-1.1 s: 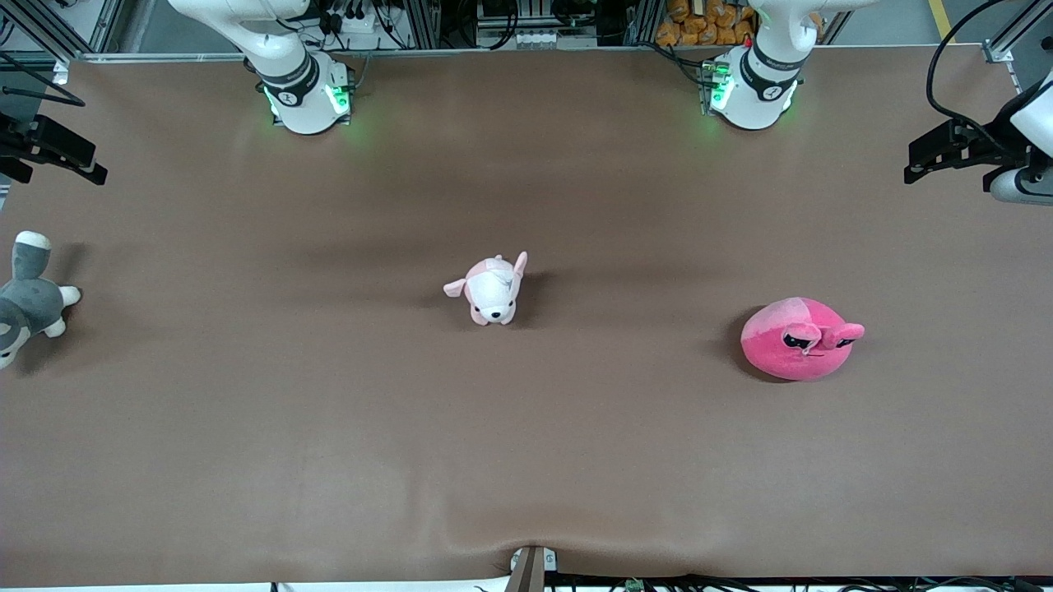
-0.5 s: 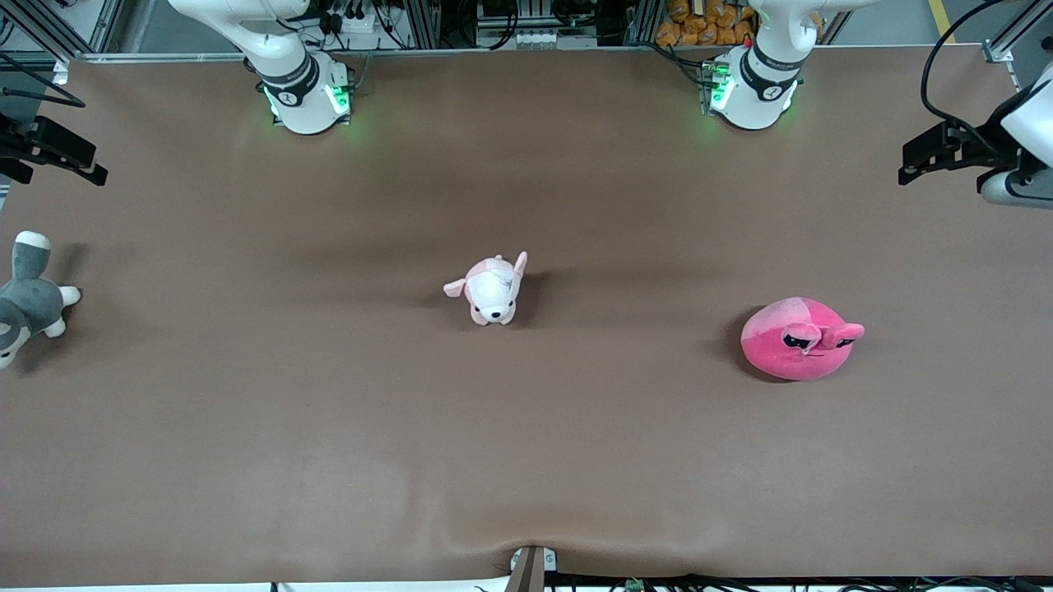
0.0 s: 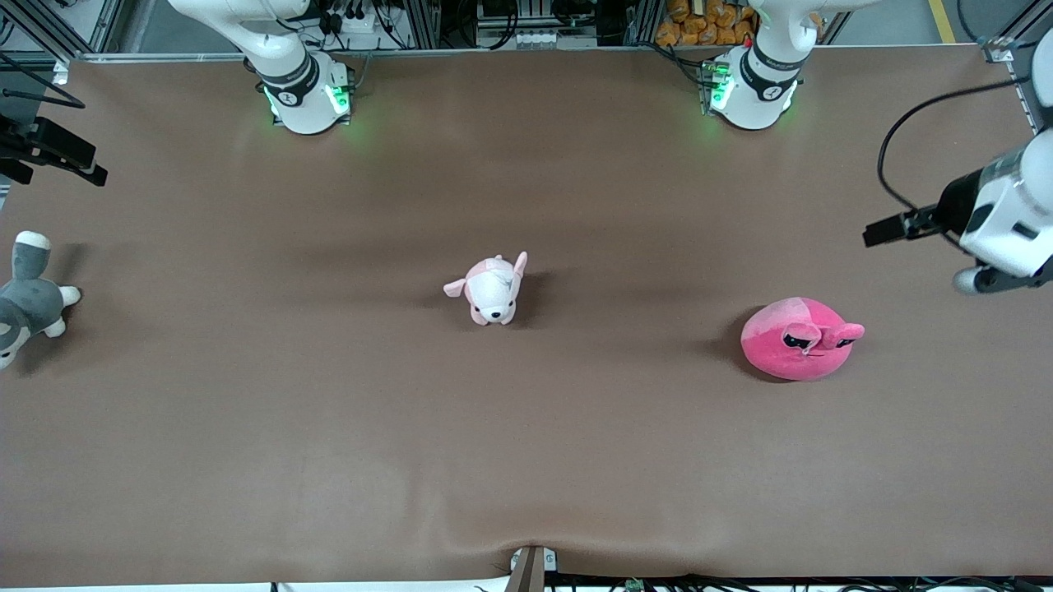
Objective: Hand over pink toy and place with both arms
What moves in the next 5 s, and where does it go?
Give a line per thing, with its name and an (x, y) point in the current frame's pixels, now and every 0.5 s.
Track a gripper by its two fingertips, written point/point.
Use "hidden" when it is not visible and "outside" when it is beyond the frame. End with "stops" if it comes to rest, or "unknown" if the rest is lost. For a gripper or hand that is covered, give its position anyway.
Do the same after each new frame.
bright pink round plush toy: (800, 339) (800, 339) (800, 339) (800, 339) (800, 339) (800, 342) (789, 346) (729, 324) (642, 290) (567, 285) (542, 285)
robot's left gripper: (871, 244)/(932, 230) (852, 293)/(901, 264) (840, 337)/(860, 292) (847, 363)/(835, 313) (854, 361)/(838, 314) (844, 349)/(838, 331) (841, 347)/(839, 340) (781, 313)/(779, 305) (659, 266)/(657, 258) (581, 260)/(579, 252) (555, 261)/(553, 254)
robot's right gripper: (33, 178)/(102, 179) (33, 179)/(103, 181) (33, 179)/(102, 181) (32, 178)/(101, 180) (32, 178)/(101, 180) (36, 197)/(101, 202) (69, 238)/(130, 245) (178, 233)/(219, 261) (342, 239)/(362, 288) (469, 217)/(482, 270) (506, 232)/(516, 273)

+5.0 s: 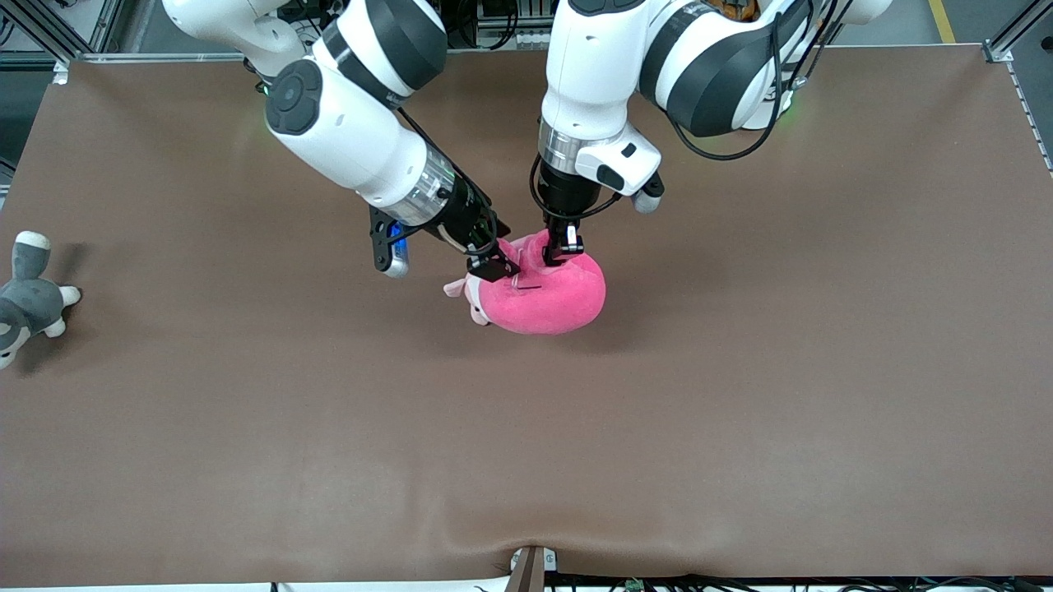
bright pink round plush toy: (541, 285) (530, 286) (473, 308) (335, 330) (227, 314) stops
robot's left gripper: (555, 261)/(553, 254) (551, 261)/(550, 254) (556, 273)/(550, 251) (616, 315)/(596, 265) (728, 338)/(708, 282) (770, 285)/(761, 228) (802, 273)/(812, 220) (831, 257)/(864, 211) (839, 236)/(894, 206) (858, 210)/(925, 201) (879, 189)/(950, 195)
robot's right gripper: (506, 234)/(516, 273) (490, 269)/(492, 278) (451, 294)/(451, 302) (285, 315)/(285, 323) (156, 303)/(157, 310) (182, 313)/(184, 319) (159, 309)/(168, 340) (112, 295)/(135, 338) (119, 232)/(160, 270) (79, 194)/(127, 231) (4, 156)/(61, 176)

